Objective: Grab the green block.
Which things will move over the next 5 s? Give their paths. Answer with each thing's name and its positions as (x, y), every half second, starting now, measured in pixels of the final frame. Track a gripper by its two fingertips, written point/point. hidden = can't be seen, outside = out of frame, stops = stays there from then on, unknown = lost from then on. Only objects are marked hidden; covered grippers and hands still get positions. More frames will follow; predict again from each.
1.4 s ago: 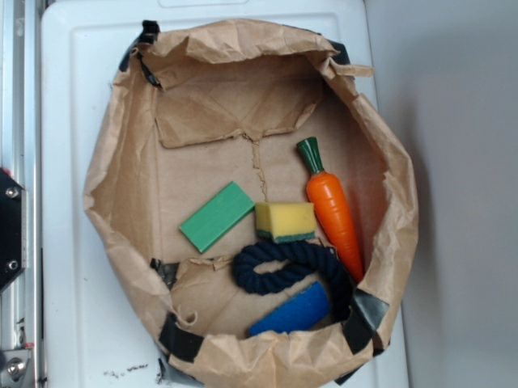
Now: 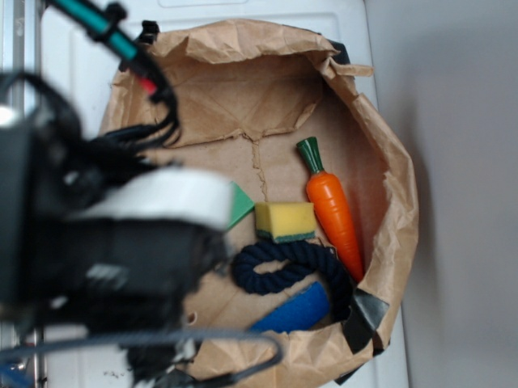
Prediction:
yellow sponge: (285, 221) (285, 221) (285, 221) (286, 221) (283, 212) (261, 211) (243, 218) (242, 217) (242, 217) (243, 217) (249, 215)
black robot gripper: (146, 299)/(154, 234) (190, 275)/(195, 213) (233, 252)/(236, 191) (262, 237)/(274, 188) (266, 223)/(287, 186) (230, 205)/(240, 166) (193, 217)/(197, 172) (190, 250)/(198, 203) (193, 254)/(202, 205) (206, 256)/(214, 208) (216, 254)/(226, 206)

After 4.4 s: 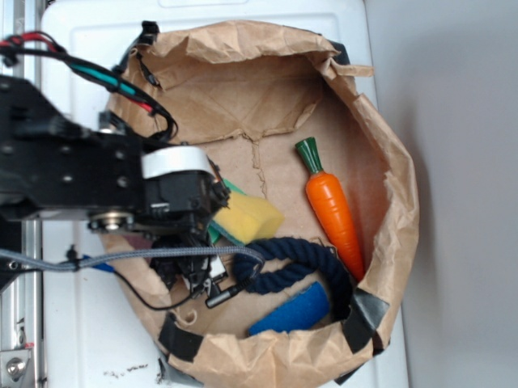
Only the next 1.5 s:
yellow sponge: (242, 217) (248, 216) (254, 214) (259, 213)
dark blue rope: (296, 271) (302, 268) (308, 264) (312, 262)
orange toy carrot: (333, 212) (336, 209) (339, 207) (342, 205)
black robot gripper: (204, 257)/(212, 209) (214, 254)/(224, 206) (225, 251)/(236, 204) (233, 249)/(245, 202)

